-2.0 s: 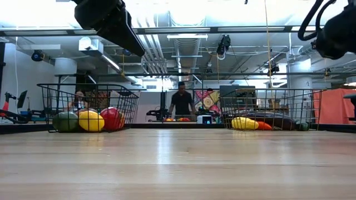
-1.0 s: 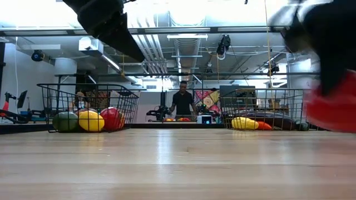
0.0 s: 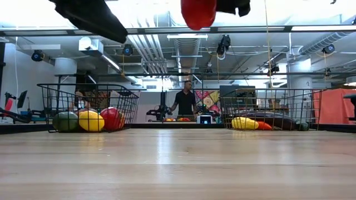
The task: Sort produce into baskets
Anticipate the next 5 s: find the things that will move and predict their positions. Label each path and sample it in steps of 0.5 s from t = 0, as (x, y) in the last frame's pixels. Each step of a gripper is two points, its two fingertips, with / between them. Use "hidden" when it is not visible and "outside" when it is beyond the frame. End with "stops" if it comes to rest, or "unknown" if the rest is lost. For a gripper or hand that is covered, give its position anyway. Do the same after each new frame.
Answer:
red bell pepper: (199, 9) (226, 39) (253, 68) (275, 84) (286, 93) (288, 98) (289, 99) (285, 102) (284, 103) stops
robot's left gripper: (124, 41)/(125, 35) (103, 45)/(98, 31) (106, 44)/(107, 31) (107, 46)/(109, 33) stops
robot's right gripper: outside/(200, 7) (211, 32)/(225, 38) (245, 68)/(259, 64) (264, 87)/(277, 82) (277, 97)/(290, 91) (276, 102)/(290, 95) (278, 104)/(293, 97) (273, 105)/(288, 100) (272, 106)/(287, 101) (271, 107)/(287, 102) (267, 107)/(284, 103)

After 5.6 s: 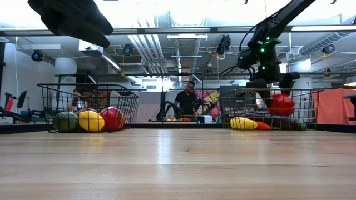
robot's left gripper: (108, 45)/(111, 33) (109, 43)/(112, 33) (129, 9)/(132, 2) outside (112, 24)/(111, 21) (102, 37)/(102, 35) (89, 26)/(88, 23) (94, 54)/(93, 52) stops
robot's right gripper: (269, 107)/(285, 102) (262, 99)/(278, 95) (227, 46)/(239, 52) (213, 13)/(219, 24) (221, 24)/(225, 32) (251, 25)/(251, 36) (275, 28)/(272, 39) (273, 44)/(269, 51) stops

